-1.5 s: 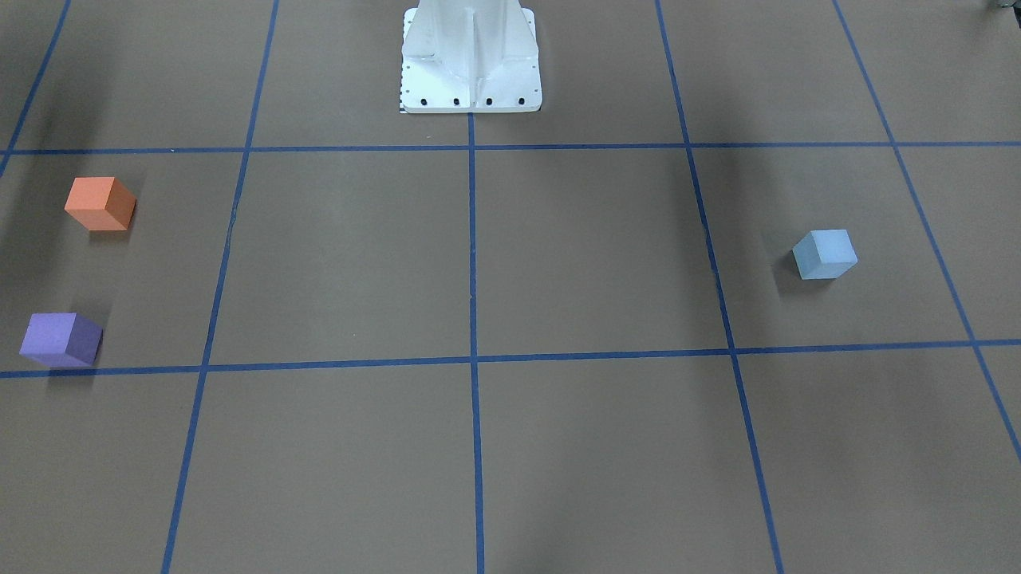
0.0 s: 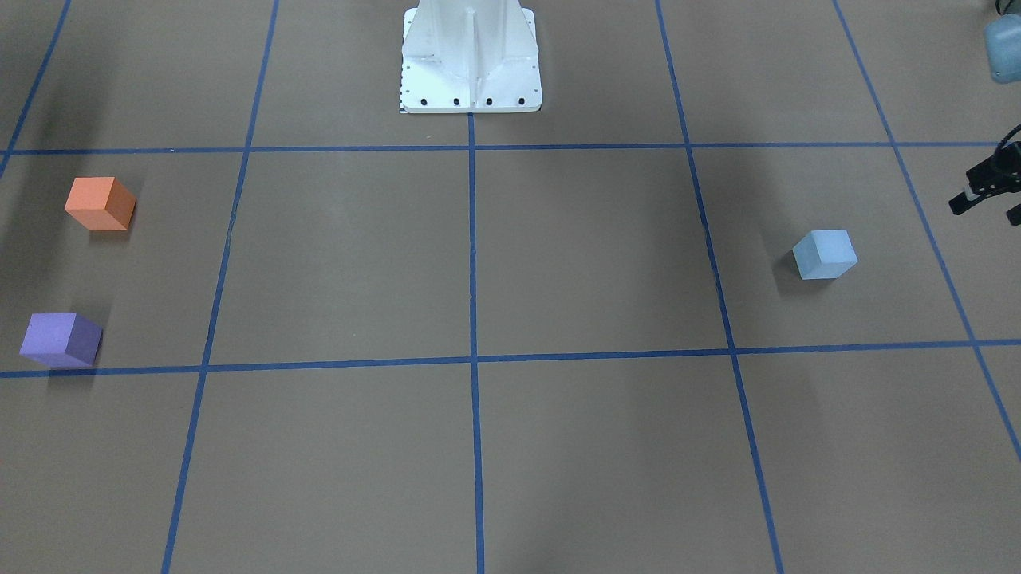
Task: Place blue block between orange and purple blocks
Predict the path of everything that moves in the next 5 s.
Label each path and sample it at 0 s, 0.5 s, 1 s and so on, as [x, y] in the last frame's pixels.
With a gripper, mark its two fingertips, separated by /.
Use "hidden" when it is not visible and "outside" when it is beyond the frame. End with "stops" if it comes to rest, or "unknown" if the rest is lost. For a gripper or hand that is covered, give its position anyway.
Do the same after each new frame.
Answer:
light blue block: [825, 254] [825, 254] [825, 254] [825, 253] [825, 253] [824, 252] [735, 240] [649, 229] [591, 245] [533, 261] [475, 277]
robot's left gripper: [1009, 222]/[956, 211] [905, 241]/[853, 239] [864, 247]/[812, 247] [859, 250]/[807, 251] [839, 250]/[791, 250] [829, 245]/[796, 245] [801, 229]/[765, 228] [651, 220]/[614, 217] [511, 248]/[474, 245] [498, 271]/[464, 267] [495, 272]/[448, 266]

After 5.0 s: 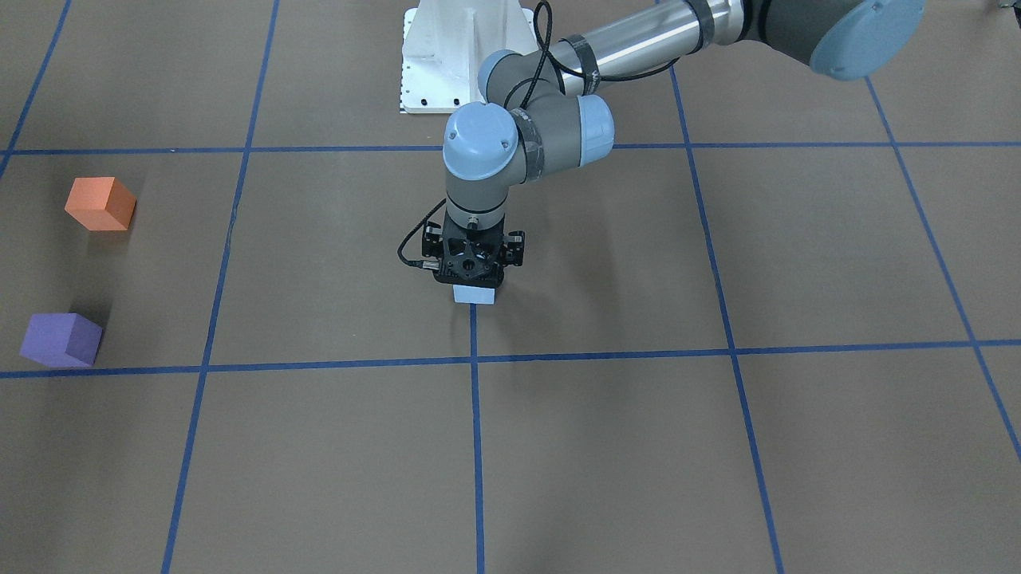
light blue block: [475, 277] [475, 277] [475, 277] [475, 277] [475, 277] [475, 277] [475, 277] [447, 268] [402, 252] [282, 242] [195, 247]
robot's left gripper: [495, 272]/[448, 266] [520, 280]/[459, 274] [662, 299]/[599, 295] [837, 300]/[771, 292] [963, 301]/[890, 287] [976, 300]/[903, 286] [975, 300]/[902, 286] [973, 300]/[901, 286] [970, 300]/[897, 284] [994, 293]/[921, 276] outside/[950, 268]
robot's right gripper: outside [26, 165]/outside [295, 172]/[219, 174] [451, 206]/[381, 208] [495, 253]/[433, 257] [497, 263]/[441, 266] [497, 274]/[443, 277] [490, 278]/[453, 278] [455, 258]/[416, 256] [307, 237]/[263, 240] [136, 243]/[89, 249]

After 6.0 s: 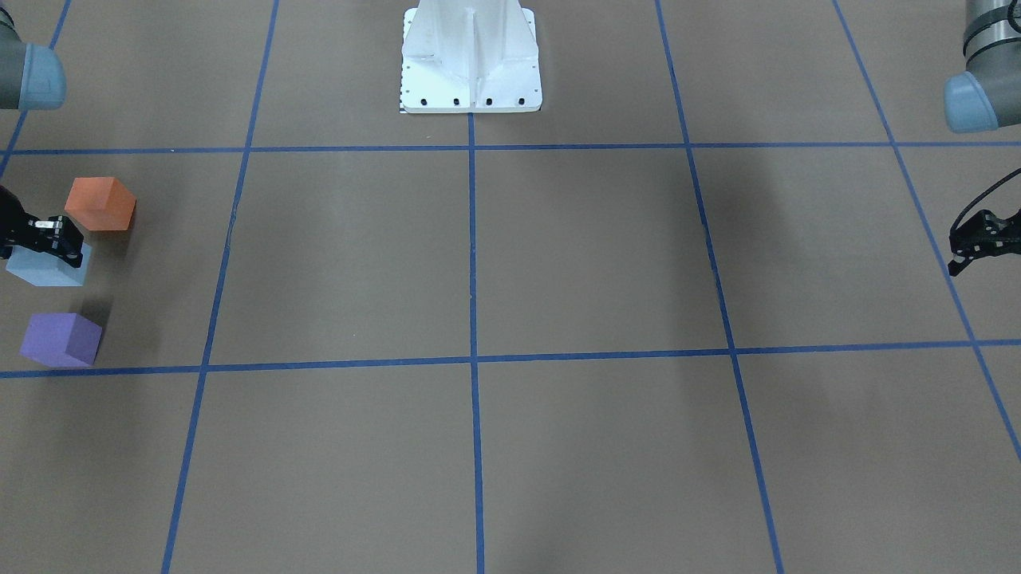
light blue block: [49, 262] [64, 269] [79, 276] [85, 274] [84, 264] stops
robot's left gripper: outside/[953, 273] [1019, 290]/[953, 275] outside/[953, 276] outside/[953, 276] [1019, 291]/[953, 275] [1019, 291]/[952, 275] [1019, 291]/[952, 276] [1019, 289]/[953, 274] outside/[977, 267] outside outside
robot's right gripper: [78, 256]/[34, 257] [95, 258]/[53, 259] [103, 272]/[63, 274] [118, 270]/[81, 274] [110, 260]/[73, 263] [105, 258]/[65, 261] [105, 256]/[44, 260] [43, 212]/outside outside outside outside

